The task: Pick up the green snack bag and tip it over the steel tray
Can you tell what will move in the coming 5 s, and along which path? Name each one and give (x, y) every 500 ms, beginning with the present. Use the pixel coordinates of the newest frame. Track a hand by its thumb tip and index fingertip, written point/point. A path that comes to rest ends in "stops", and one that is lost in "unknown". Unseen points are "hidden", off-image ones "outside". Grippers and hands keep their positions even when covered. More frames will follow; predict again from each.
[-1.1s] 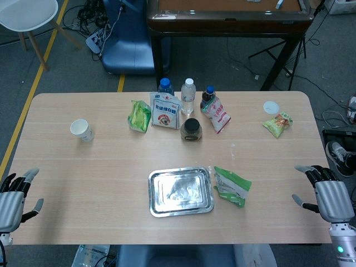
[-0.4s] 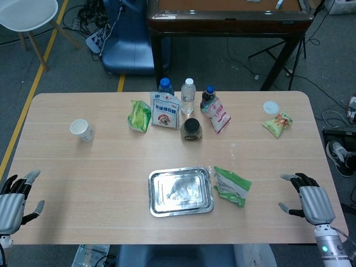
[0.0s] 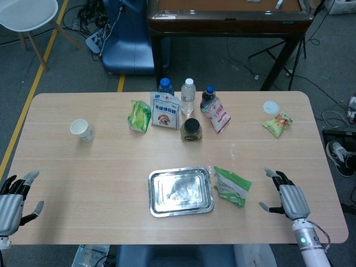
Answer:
green and white snack bag: (231, 187) (231, 187) (231, 186) (231, 185) (230, 185) (228, 182) (224, 179) (218, 178) (211, 178) (205, 176) (204, 176)
right robot hand: (260, 203)/(265, 169) (243, 206)/(246, 172) (233, 201)/(233, 167) (234, 196)/(233, 164) (233, 197)/(230, 171) (232, 194)/(231, 174) (230, 192)/(230, 174) (228, 189)/(226, 173) (222, 184)/(217, 172) (212, 177)/(206, 169) (210, 177)/(205, 169)

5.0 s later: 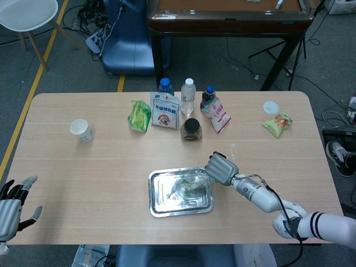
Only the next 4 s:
green and white snack bag: (204, 176) (206, 175) (214, 173) (216, 173) (217, 177) (220, 180) stops
left robot hand: (41, 207)/(36, 176) (40, 207)/(36, 177) (45, 206)/(41, 176) (46, 207)/(42, 176) (46, 207)/(43, 176) (48, 207)/(44, 176) (49, 206)/(46, 176) (50, 204)/(48, 174) (50, 203)/(47, 172)
right robot hand: (210, 177)/(205, 169) (214, 178)/(208, 168) (225, 180)/(220, 167) (224, 183)/(224, 166) (223, 186)/(223, 168) (226, 189)/(224, 169) (237, 190)/(235, 170) (263, 191)/(261, 171) (285, 190)/(286, 169)

